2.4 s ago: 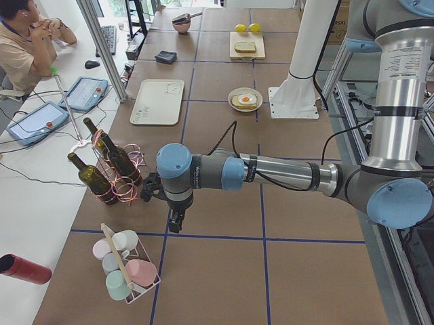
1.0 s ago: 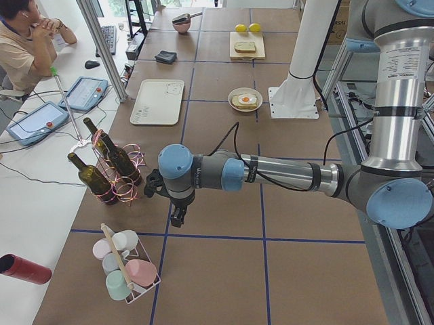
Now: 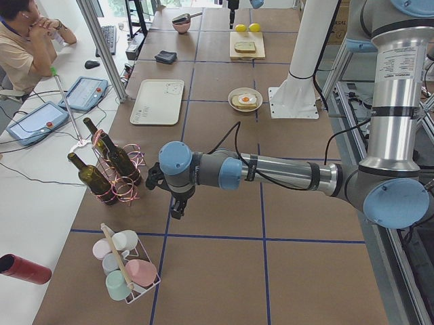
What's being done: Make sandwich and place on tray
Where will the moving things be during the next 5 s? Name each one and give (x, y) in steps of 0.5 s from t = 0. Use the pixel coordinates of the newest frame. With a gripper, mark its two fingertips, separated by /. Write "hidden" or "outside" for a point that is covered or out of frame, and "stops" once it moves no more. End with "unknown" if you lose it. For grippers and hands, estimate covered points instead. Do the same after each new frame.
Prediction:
plain bread slice: (245, 47) (245, 47) (245, 47) (245, 47) (245, 47) (245, 48) (245, 49) (246, 65) (246, 80) (246, 95) (248, 96)
robot's right gripper: (231, 29)/(231, 26) (238, 38)/(238, 34) (241, 44)/(242, 40) (243, 45)/(243, 42) (244, 45)/(244, 44) (244, 45)/(244, 44) (244, 45)/(244, 45) (238, 55)/(238, 55) (241, 77)/(241, 77) (246, 91)/(246, 91) (246, 92)/(247, 92)

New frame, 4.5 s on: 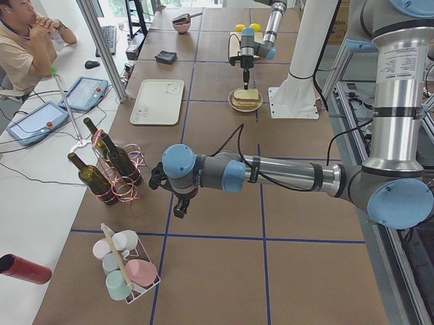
robot's left gripper: (184, 212)/(194, 189) (184, 211)/(194, 189) (184, 208)/(194, 186) (193, 179)/(201, 160) (222, 148)/(224, 130) (243, 131)/(242, 118) (241, 121)/(240, 111) (245, 117)/(244, 109) (248, 116)/(247, 112) (250, 116)/(249, 112) (251, 115)/(251, 112)
robot's right gripper: (245, 90)/(246, 91) (247, 92)/(247, 92) (244, 90)/(245, 92) (236, 78)/(238, 82) (221, 55)/(224, 58) (219, 46)/(222, 49) stops

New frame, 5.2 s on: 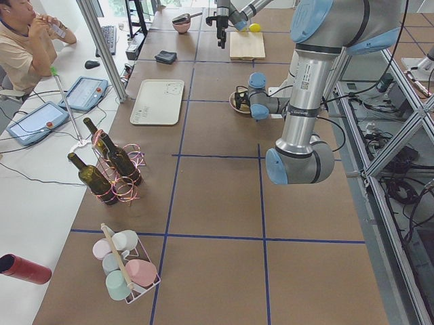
plain bread slice: (248, 96) (247, 95) (240, 90) (213, 86) (187, 82) (170, 87) (157, 91) stops
round cream plate: (246, 101) (247, 100) (239, 95) (214, 91) (189, 87) (171, 92) (159, 96) stops
bread slice with fried egg: (245, 102) (246, 101) (239, 96) (214, 92) (188, 87) (171, 93) (158, 97) stops
robot's left gripper: (252, 115)/(251, 113) (252, 114)/(252, 113) (251, 104)/(251, 103) (233, 94)/(232, 93) (203, 92)/(203, 92) (180, 96)/(180, 96) (173, 100)/(173, 100) (173, 101)/(172, 100) (180, 103)/(177, 100) (196, 117)/(194, 112) (199, 150)/(200, 143)
robot's right gripper: (220, 47)/(223, 49) (220, 47)/(223, 49) (221, 44)/(224, 46) (220, 42)/(224, 44) (222, 39)/(225, 42) (222, 39)/(225, 41) (222, 39)/(225, 41) (222, 38)/(226, 41) (219, 36)/(223, 38) (212, 30)/(216, 31) (210, 25)/(212, 23)

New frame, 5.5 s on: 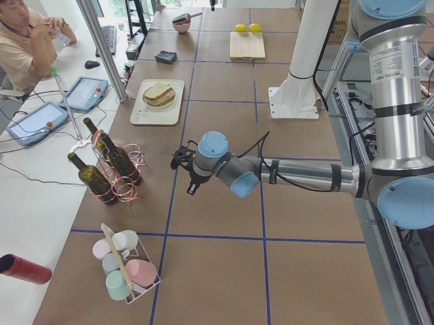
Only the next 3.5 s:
robot's left gripper: (191, 191)/(195, 183) (185, 218)/(191, 208) (184, 220)/(194, 200) (182, 219)/(193, 196) (186, 223)/(197, 199) (185, 222)/(196, 199) (184, 225)/(194, 201) (190, 231)/(196, 206)
robot's right gripper: (213, 11)/(212, 6) outside outside outside outside (219, 0)/outside (217, 4)/outside (218, 5)/(216, 1)

